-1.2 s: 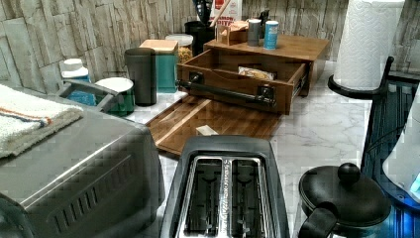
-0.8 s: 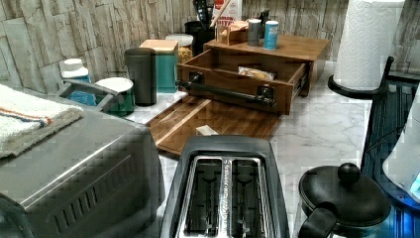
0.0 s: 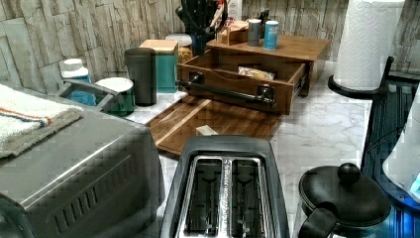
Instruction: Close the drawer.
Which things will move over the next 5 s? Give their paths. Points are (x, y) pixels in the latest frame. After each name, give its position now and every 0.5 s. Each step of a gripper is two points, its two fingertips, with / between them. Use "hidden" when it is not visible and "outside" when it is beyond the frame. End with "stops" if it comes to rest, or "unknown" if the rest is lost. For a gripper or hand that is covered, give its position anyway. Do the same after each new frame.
wooden drawer with black handle: (241, 82) (241, 82) (241, 82) (242, 81) (247, 77) (252, 72) (259, 66) stops
black robot gripper: (196, 57)/(200, 56) (196, 81)/(200, 80) (203, 96)/(207, 95) (210, 106)/(215, 105) (221, 100)/(226, 100) (230, 92)/(235, 92) (238, 82)/(243, 82) stops

